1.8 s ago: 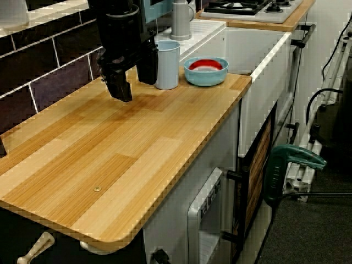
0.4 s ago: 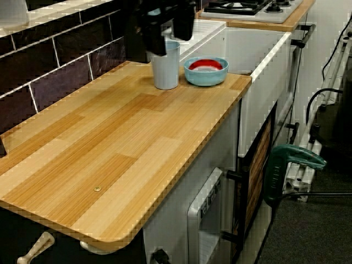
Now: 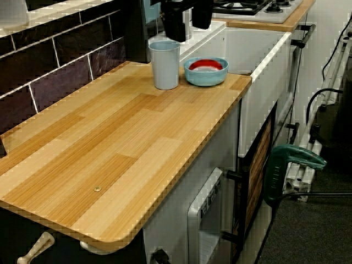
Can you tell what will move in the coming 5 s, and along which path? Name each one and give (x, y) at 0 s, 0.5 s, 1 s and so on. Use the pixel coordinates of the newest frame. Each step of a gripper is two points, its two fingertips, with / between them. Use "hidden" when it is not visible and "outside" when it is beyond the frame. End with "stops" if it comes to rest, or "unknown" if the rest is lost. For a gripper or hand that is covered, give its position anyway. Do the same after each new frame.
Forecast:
pale blue cup: (165, 65) (165, 65) (165, 65) (165, 65) (165, 65) (165, 65) (165, 65) (160, 67) (151, 71) (132, 79) (113, 87)
light blue bowl: (206, 71) (206, 71) (206, 71) (206, 71) (206, 71) (206, 72) (206, 72) (201, 79) (193, 90) (177, 103) (162, 116)
red and white toy sushi: (206, 68) (206, 68) (206, 68) (206, 68) (206, 68) (206, 68) (206, 68) (201, 75) (193, 86) (177, 99) (162, 112)
black robot gripper: (178, 41)/(202, 28) (196, 39)/(222, 29) (207, 40)/(234, 32) (207, 44)/(236, 38) (206, 48)/(237, 44) (200, 57)/(230, 54) (192, 62)/(225, 60) (186, 70)/(219, 67) (181, 79)/(215, 76) (165, 91)/(201, 88) (149, 103)/(187, 100)

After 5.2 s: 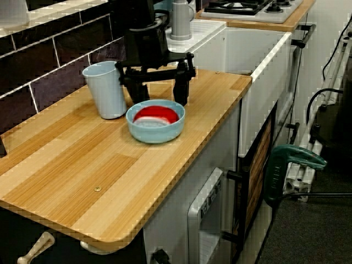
pale blue cup: (106, 90) (103, 92) (100, 94) (97, 95) stops
light blue bowl: (156, 121) (150, 128) (143, 135) (139, 140) stops
red and white toy sushi: (156, 118) (150, 125) (144, 132) (139, 137) stops
black robot gripper: (143, 107)/(181, 105) (127, 107)/(168, 102) (112, 108)/(154, 98) (102, 108)/(144, 95) (114, 111)/(148, 90) (126, 113)/(151, 85) (126, 116)/(148, 87) (124, 119)/(144, 90) (122, 123)/(142, 95) (123, 129)/(142, 102) (126, 135)/(144, 108)

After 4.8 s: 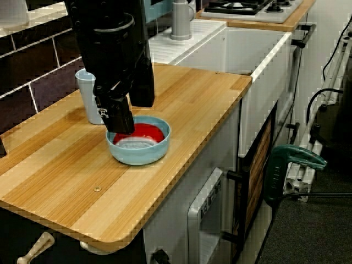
red and white toy sushi: (139, 137) (139, 137) (139, 137) (139, 137) (139, 137) (139, 138) (137, 138) (135, 133) (133, 124) (131, 114) (133, 100)
black robot gripper: (124, 133)/(142, 106) (130, 138)/(147, 111) (136, 143)/(152, 116) (130, 144)/(147, 117) (123, 145)/(141, 118) (119, 146)/(138, 119) (124, 150)/(142, 123) (125, 145)/(142, 119) (122, 135)/(139, 111) (120, 125)/(136, 102) (122, 109)/(137, 89)

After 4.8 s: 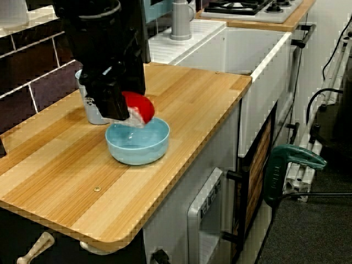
red and white toy sushi: (130, 109) (138, 86) (146, 64) (159, 52) (164, 54) (166, 59) (166, 67) (166, 74) (166, 81) stops
black robot gripper: (119, 119)/(134, 97) (127, 95)/(143, 77) (135, 70)/(152, 56) (149, 57)/(166, 45) (155, 59)/(172, 49) (158, 63)/(174, 54) (156, 70)/(174, 58) (155, 76)/(174, 63) (154, 82)/(174, 67) (143, 78)/(166, 61) (124, 80)/(150, 61)

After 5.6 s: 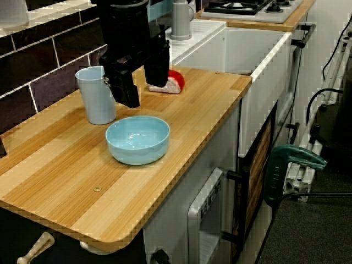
light blue bowl: (137, 140) (137, 140) (139, 136) (144, 126) (148, 116) (155, 108) (159, 101) (161, 98) stops
black robot gripper: (130, 107)/(157, 86) (132, 126)/(158, 105) (136, 134)/(162, 114) (146, 127)/(170, 109) (156, 120)/(178, 105) (166, 107)/(187, 93) (170, 93)/(192, 78) (173, 85)/(195, 70) (176, 79)/(198, 65) (170, 82)/(192, 67) (157, 91)/(180, 75)

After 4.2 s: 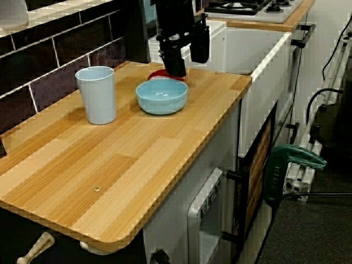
light blue bowl: (162, 97) (162, 97) (162, 97) (162, 97) (162, 97) (167, 94) (172, 91) (172, 88) (156, 86) (140, 85) (131, 84)
black robot gripper: (178, 76)/(200, 63) (165, 86)/(188, 70) (152, 95)/(175, 78) (145, 104)/(167, 86) (140, 113)/(162, 95) (147, 110)/(163, 95) (153, 107)/(165, 94) (155, 105)/(162, 94) (136, 106)/(144, 94) (117, 108)/(125, 95) (106, 108)/(114, 96)

